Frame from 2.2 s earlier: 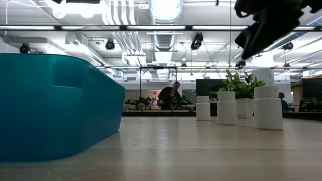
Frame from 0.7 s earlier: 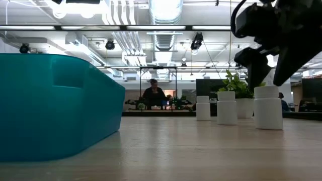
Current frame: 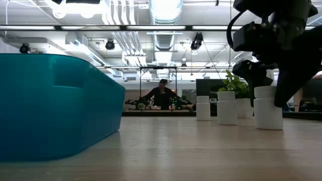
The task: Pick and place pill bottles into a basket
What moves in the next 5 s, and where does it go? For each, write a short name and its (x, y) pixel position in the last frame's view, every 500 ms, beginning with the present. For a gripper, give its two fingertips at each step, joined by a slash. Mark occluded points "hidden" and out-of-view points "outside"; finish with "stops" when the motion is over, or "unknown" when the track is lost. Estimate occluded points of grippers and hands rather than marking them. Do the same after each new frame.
white pill bottle: (268, 108) (270, 107) (257, 84) (217, 59) (181, 47) (152, 42) (129, 48) (110, 68) hidden hidden hidden
robot's right gripper: (277, 107)/(255, 108) (271, 103)/(258, 104) (260, 81)/(248, 85) (219, 42)/(209, 48) (165, 29)/(158, 36) (145, 31)/(140, 37) (117, 34)/(113, 40) (105, 57)/(102, 61) (101, 66)/(98, 68) (101, 82)/(98, 84) (101, 85)/(97, 87)

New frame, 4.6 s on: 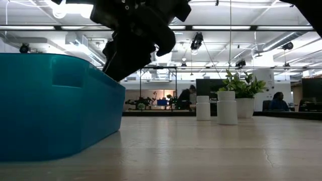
robot's right gripper: (101, 85)/(98, 87) (100, 85)/(97, 86) (99, 85)/(96, 86) (98, 71)/(95, 74) (129, 66)/(122, 71) (152, 59)/(144, 66) (182, 48)/(173, 52) (213, 65)/(203, 67) (221, 83)/(212, 84) (228, 91)/(218, 92) (223, 92)/(214, 93)

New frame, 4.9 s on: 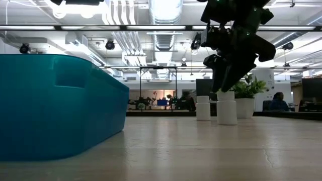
white pill bottle: (227, 108) (227, 108) (227, 108) (226, 108) (225, 107) (218, 99) (194, 66) (175, 31) (164, 23) (138, 27) (128, 48)
robot's right gripper: (222, 92)/(214, 92) (223, 92)/(215, 93) (229, 97)/(220, 98) (227, 100)/(218, 100) (225, 100)/(219, 100) (218, 92)/(212, 93) (197, 61)/(192, 64) outside/(171, 6) (172, 14)/(163, 16) (142, 15)/(137, 19) (128, 27)/(127, 36)

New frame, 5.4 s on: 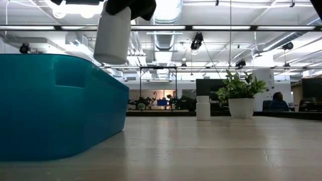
white pill bottle: (113, 33) (104, 32) (102, 50) (100, 66) (101, 82) (102, 94) (102, 96) hidden hidden hidden hidden
robot's right gripper: (112, 15)/(113, 26) (104, 12)/(105, 24) (101, 29)/(103, 38) (99, 41)/(101, 49) (97, 60)/(99, 65) (98, 72)/(100, 76) (99, 74)/(100, 78) (100, 73)/(102, 79) (91, 47)/(92, 55) (125, 57)/(123, 58) (151, 47)/(151, 50)

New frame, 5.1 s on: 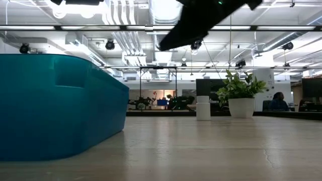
white pill bottle: (203, 108) (203, 108) (203, 108) (203, 108) (203, 108) (203, 108) (203, 108) (202, 108) (202, 108) (199, 94) (196, 66)
robot's right gripper: (159, 47)/(160, 50) (187, 61)/(188, 63) (204, 56)/(199, 59) (217, 68)/(212, 71) (214, 85)/(212, 87) (210, 99)/(208, 100) (208, 104)/(207, 105) (202, 108)/(201, 109) (201, 111)/(201, 112) (197, 97)/(196, 98) (194, 78)/(195, 76)

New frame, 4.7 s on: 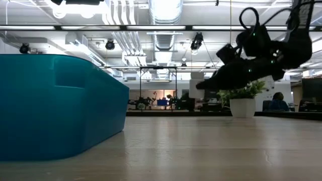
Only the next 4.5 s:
white pill bottle: (197, 85) (195, 52) (177, 47) (163, 37) (157, 24) (153, 16) stops
robot's left gripper: (98, 1)/outside outside outside outside outside (129, 3)/outside (136, 10)/(145, 6) (143, 11)/(153, 7) (144, 11)/(152, 9) (144, 11)/(151, 10)
robot's right gripper: (196, 88)/(195, 88) (193, 59)/(195, 55) (176, 51)/(178, 44) (167, 40)/(168, 34) (160, 28)/(162, 22) (156, 21)/(157, 15) (153, 21)/(155, 15) stops

